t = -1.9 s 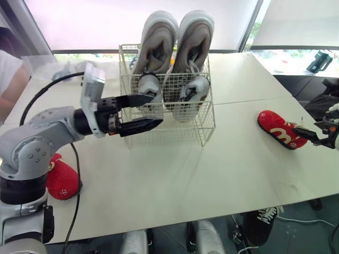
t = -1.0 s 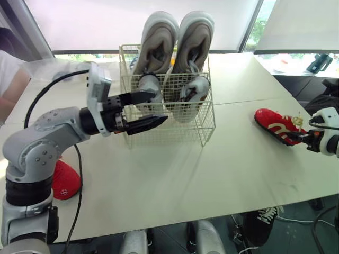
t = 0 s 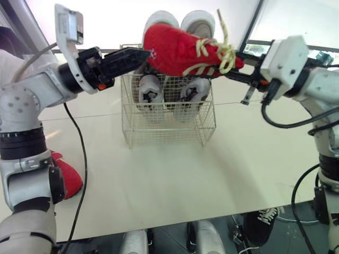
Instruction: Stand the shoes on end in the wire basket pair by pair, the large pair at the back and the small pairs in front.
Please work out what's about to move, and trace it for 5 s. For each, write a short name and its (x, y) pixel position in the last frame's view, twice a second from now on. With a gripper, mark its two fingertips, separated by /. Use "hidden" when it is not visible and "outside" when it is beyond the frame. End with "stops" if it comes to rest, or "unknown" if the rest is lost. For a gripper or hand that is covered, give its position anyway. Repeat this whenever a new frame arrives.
small red shoe: (190, 52) (173, 72) (167, 47) (168, 34) (173, 36) (174, 48) (193, 91) (193, 110) (197, 114) stops
left gripper: (145, 53)/(151, 53) (146, 69)/(154, 65) (139, 54)/(144, 47) (139, 46)/(144, 39) (144, 51)/(150, 44) (147, 68)/(154, 63) (136, 80)/(144, 84) (138, 86)/(148, 93) (138, 89)/(149, 98) (109, 96)/(125, 108) (57, 130)/(68, 135)
right gripper: (213, 71)/(218, 53) (198, 82)/(201, 67) (213, 66)/(222, 50) (200, 40)/(208, 40) (180, 28)/(184, 37) (177, 43)/(182, 38) (198, 91)/(200, 80) (197, 110)/(198, 100) (207, 117)/(210, 92) (214, 100)/(217, 61) (195, 105)/(190, 65)

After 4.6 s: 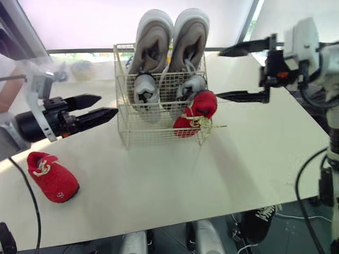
small red shoe: (56, 175) (56, 175) (53, 177) (51, 178) (52, 175) (52, 173) (53, 172) (62, 136) (95, 85) (134, 84) (143, 97)
left gripper: (102, 97)/(119, 110) (46, 138)/(55, 141) (7, 168)/(10, 165) (29, 166)/(34, 166) (40, 145)/(42, 152) (41, 143)/(44, 147) (42, 157)/(48, 153) (50, 121)/(56, 117) (78, 64)/(85, 61) (118, 61)/(127, 63) (129, 73)/(137, 83)
right gripper: (215, 95)/(218, 54) (190, 107)/(184, 67) (172, 116)/(160, 77) (179, 114)/(173, 73) (183, 112)/(178, 72) (183, 111)/(179, 71) (184, 110)/(181, 70) (186, 110)/(183, 70) (188, 109)/(185, 69) (190, 108)/(190, 69) (192, 108)/(193, 68)

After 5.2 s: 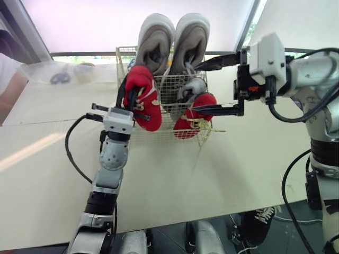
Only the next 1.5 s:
small red shoe: (142, 98) (147, 107) (151, 116) (139, 116)
left gripper: (128, 74)/(136, 87) (123, 85)/(142, 101) (119, 96)/(149, 114) (113, 104)/(139, 120)

